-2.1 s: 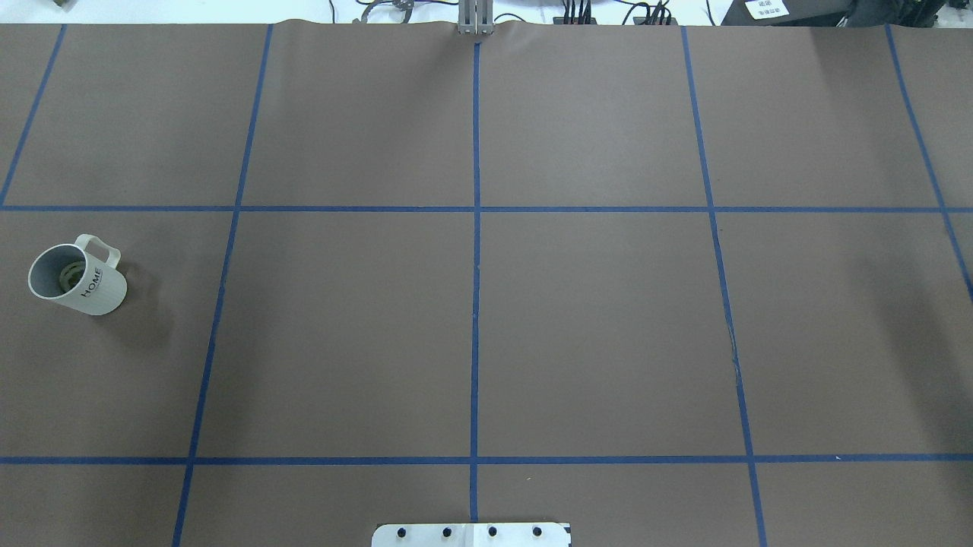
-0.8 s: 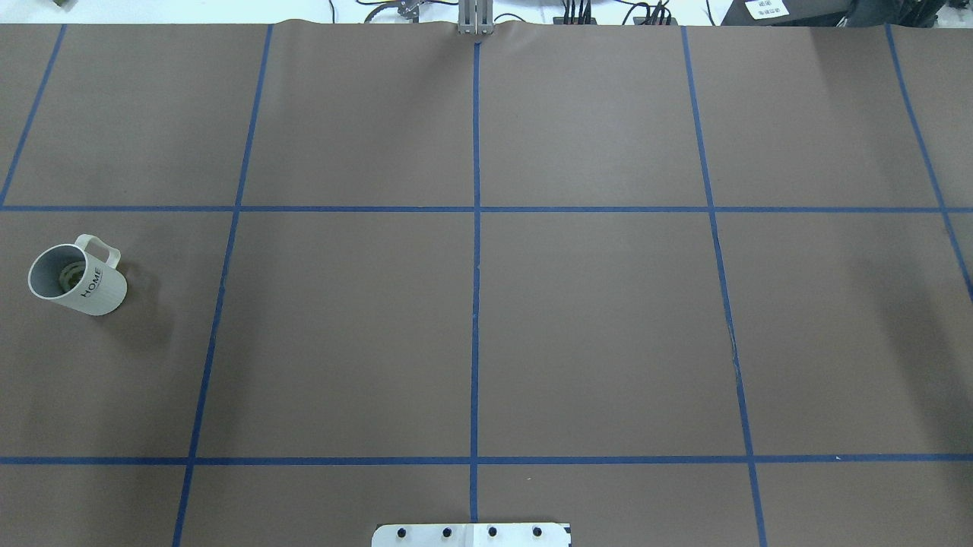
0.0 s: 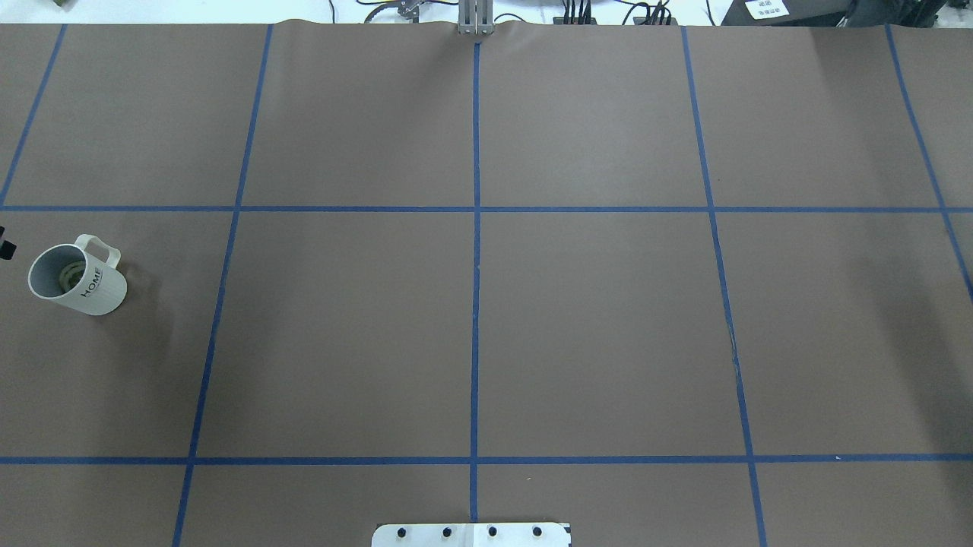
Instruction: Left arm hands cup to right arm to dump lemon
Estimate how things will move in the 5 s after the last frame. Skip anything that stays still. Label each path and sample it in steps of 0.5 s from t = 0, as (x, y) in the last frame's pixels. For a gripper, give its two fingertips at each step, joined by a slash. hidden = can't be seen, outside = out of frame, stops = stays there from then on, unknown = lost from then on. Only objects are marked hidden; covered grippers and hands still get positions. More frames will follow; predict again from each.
white mug: (79, 278) (79, 278) (79, 278) (86, 262) (144, 217) (244, 180) (359, 154) (440, 133) (457, 123) (475, 136) (493, 160)
lemon slice: (71, 277) (71, 277) (71, 277) (77, 261) (135, 217) (235, 180) (351, 154) (434, 133) (453, 123) (472, 136) (490, 160)
robot's left gripper: outside/(9, 253) (4, 261)/(60, 267) (33, 274)/(76, 278) (54, 270)/(56, 271) (90, 216)/(93, 216) (224, 199)/(227, 198) (349, 168)/(352, 167) (425, 142)/(427, 140) (439, 135)/(441, 133) (447, 135)/(449, 134) (470, 174)/(471, 172)
robot's right gripper: outside outside outside outside outside (929, 173)/outside (788, 123)/(840, 104) (667, 117)/(723, 93) (559, 188)/(617, 158) (502, 230)/(563, 202) (493, 232)/(556, 209)

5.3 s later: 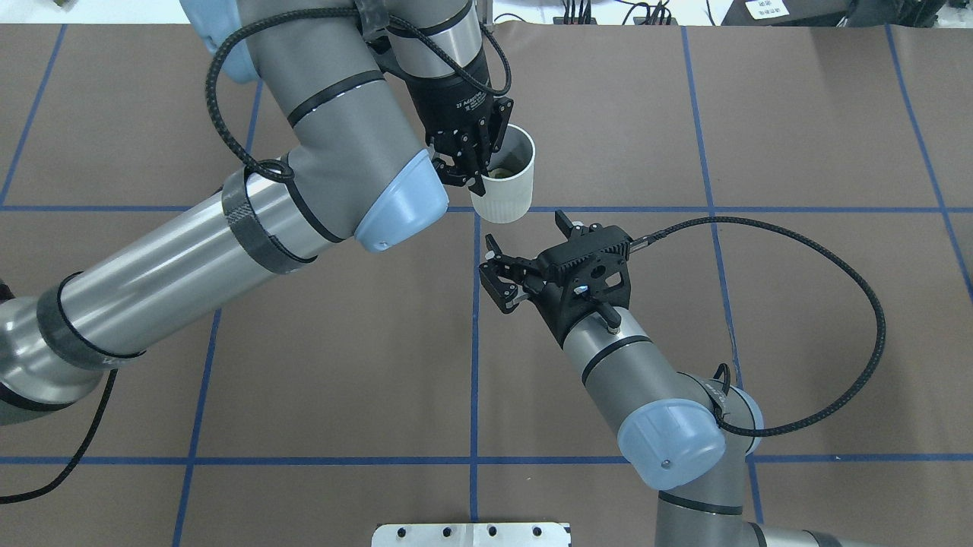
white mug: (503, 173) (512, 188) (521, 202) (529, 213) (531, 217) (531, 217) (531, 219) (532, 220) (528, 219) (530, 211) (592, 186)
lemon slice: (500, 173) (511, 188) (521, 204) (528, 215) (529, 218) (529, 219) (529, 222) (530, 224) (528, 222) (530, 217) hidden
robot's left gripper: (479, 189)/(482, 187) (489, 210)/(491, 207) (498, 221)/(501, 219) (505, 231)/(507, 229) (506, 235)/(508, 233) (506, 236)/(508, 234) (507, 239)/(510, 237) (508, 240)/(511, 238) (496, 246)/(511, 231) (445, 208)/(498, 151) (410, 166)/(463, 107)
robot's right gripper: (491, 234)/(554, 212) (491, 234)/(555, 213) (491, 234)/(554, 214) (492, 235)/(555, 215) (495, 236)/(558, 216) (494, 238)/(557, 217) (494, 240)/(557, 219) (494, 240)/(556, 219) (496, 236)/(552, 218) (497, 233)/(554, 214) (538, 201)/(595, 186)

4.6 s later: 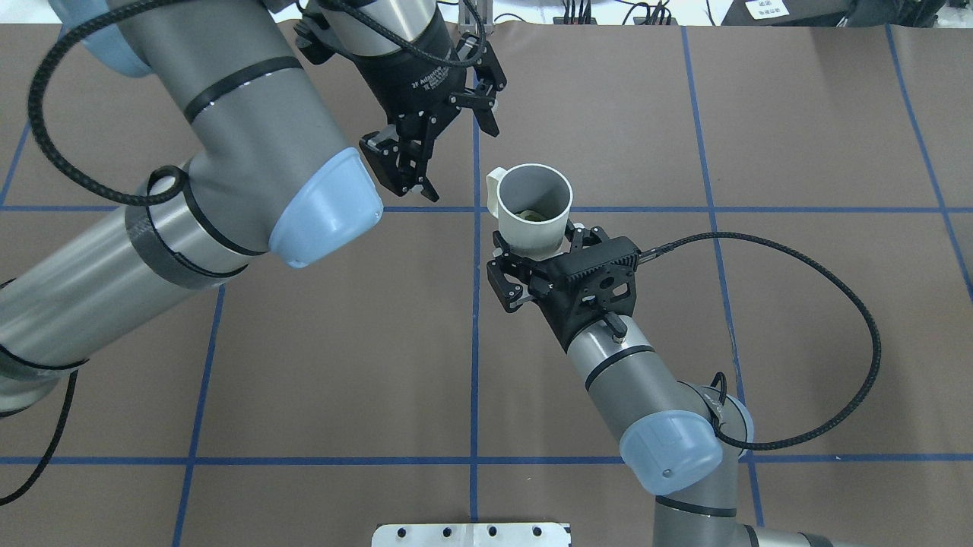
white mug: (531, 210) (603, 182) (677, 155) (760, 161) (833, 178) (923, 217) (967, 243) hidden hidden hidden hidden
robot's left gripper: (436, 197)/(491, 139) (409, 165)/(462, 105) (401, 170)/(453, 114) (398, 171)/(451, 114) (399, 171)/(452, 115) (403, 175)/(456, 120) (411, 184)/(464, 129) stops
robot's right gripper: (499, 230)/(556, 212) (551, 195)/(608, 180) (635, 176)/(692, 162) (712, 179)/(768, 167) (782, 194)/(837, 186) (873, 226)/(915, 223) (966, 247)/outside outside outside outside outside

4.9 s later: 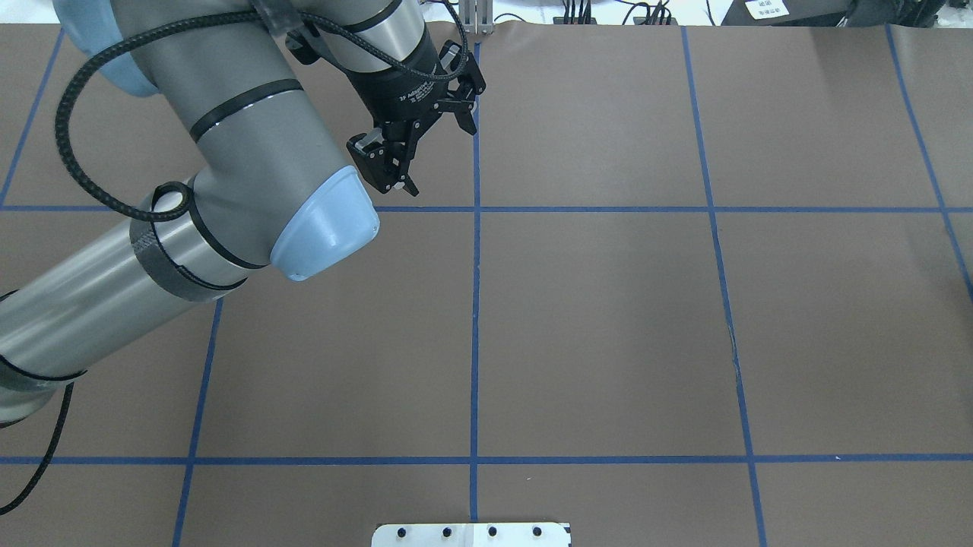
robot's left gripper: (414, 187)/(467, 133) (414, 186)/(467, 131) (415, 185)/(469, 130) (413, 182)/(467, 126) (412, 176)/(466, 119) (406, 165)/(461, 106) (403, 160)/(459, 100) stops
robot's right gripper: outside outside outside outside outside outside outside outside outside outside (913, 131)/(891, 167)

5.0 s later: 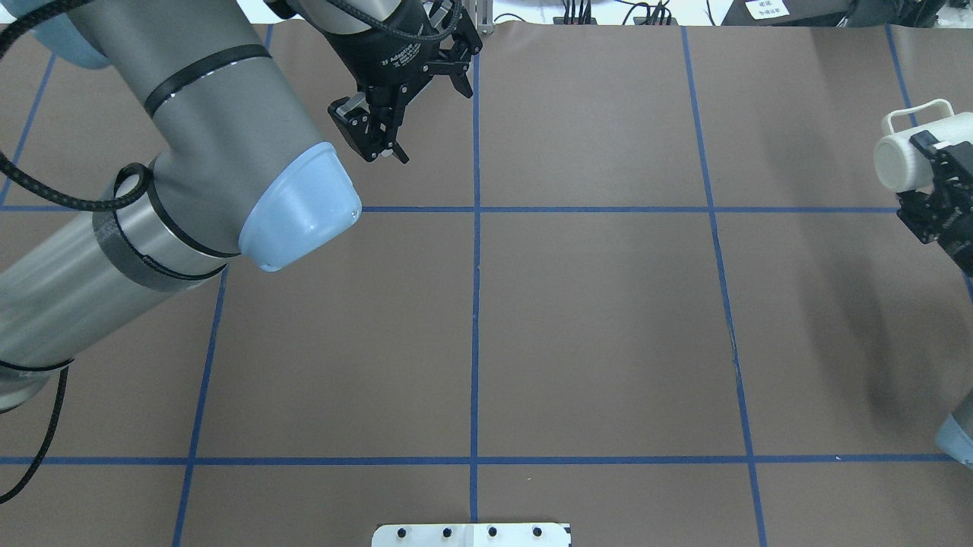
white mug: (926, 150) (803, 122) (682, 130) (577, 146) (539, 165) (524, 172) (524, 177) stops
robot's left gripper: (404, 153)/(462, 95) (400, 144)/(458, 89) (423, 129)/(483, 79) (454, 120)/(521, 85) (450, 150)/(519, 126) (460, 167)/(524, 147) (462, 168)/(518, 150) (463, 172)/(516, 154) (470, 181)/(517, 165) (476, 184)/(513, 172) (477, 185)/(510, 174)
robot's right gripper: (914, 132)/(891, 167) (766, 118)/(782, 141) (640, 129)/(681, 136) (540, 161)/(590, 158) (503, 182)/(556, 175) (487, 181)/(542, 175) stops

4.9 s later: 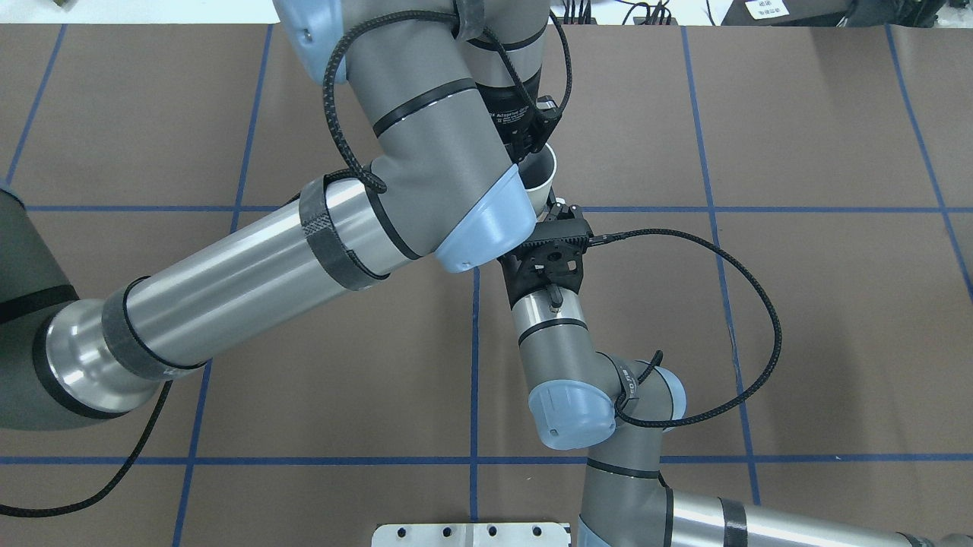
white mug: (525, 181) (526, 177) (527, 174) (528, 170) (512, 123) (440, 65) (290, 91) (169, 143) (107, 195) (89, 224) (70, 252)
robot's left gripper: (476, 185)/(512, 173) (494, 184)/(497, 183) (494, 185)/(497, 184) (493, 172)/(495, 171) (482, 119)/(485, 118) (401, 69)/(404, 67) (247, 86)/(250, 86) (127, 131)/(130, 132) (58, 201)/(60, 201) (27, 250)/(29, 251) (27, 254)/(30, 254)
robot's right gripper: (487, 188)/(543, 183) (486, 188)/(543, 183) (486, 192)/(549, 186) (492, 193)/(555, 187) (494, 199)/(557, 193) (507, 185)/(569, 178) (565, 148)/(623, 138) (663, 129)/(717, 112) (800, 150)/(849, 130) (893, 184)/(936, 164) (909, 202)/(950, 183)

